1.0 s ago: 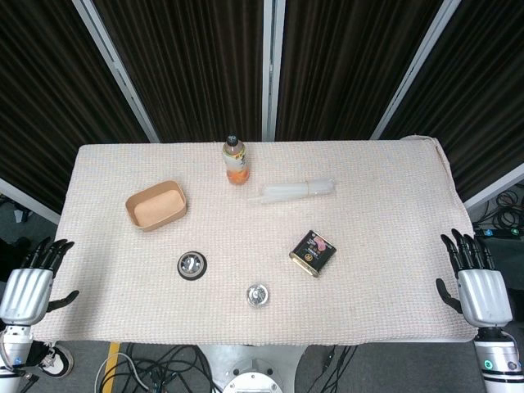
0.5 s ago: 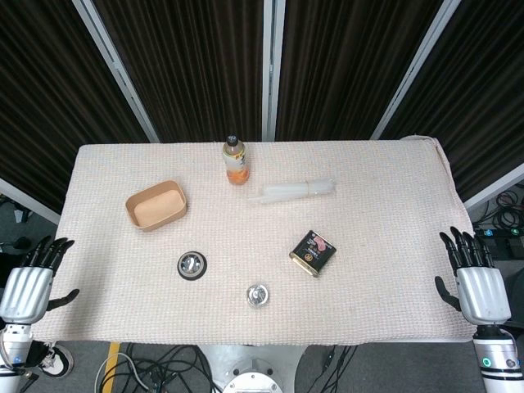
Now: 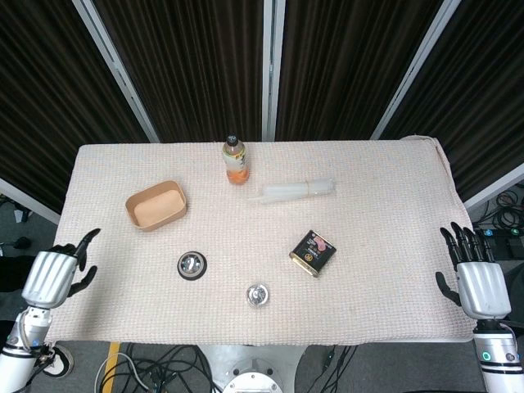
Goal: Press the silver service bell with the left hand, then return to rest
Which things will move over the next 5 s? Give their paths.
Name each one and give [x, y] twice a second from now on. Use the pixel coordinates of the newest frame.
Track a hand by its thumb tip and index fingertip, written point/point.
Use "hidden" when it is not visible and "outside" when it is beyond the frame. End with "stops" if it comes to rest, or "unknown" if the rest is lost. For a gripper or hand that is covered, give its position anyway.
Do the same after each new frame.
left robot hand: [95, 267]/[99, 230] [146, 280]/[161, 254] [160, 280]/[174, 255] [171, 284]/[187, 260] [172, 285]/[188, 261] [173, 281]/[188, 259] [173, 285]/[188, 262] [173, 286]/[188, 263] [173, 284]/[188, 261] [165, 280]/[180, 255] [123, 263]/[129, 232]
right robot hand: [438, 273]/[441, 228] [446, 271]/[449, 226] [445, 271]/[449, 227] [448, 273]/[452, 228] [449, 273]/[454, 228] [450, 273]/[455, 228] [450, 273]/[455, 228] [451, 273]/[456, 228] [452, 273]/[458, 228] [452, 273]/[457, 228] [447, 274]/[452, 230]

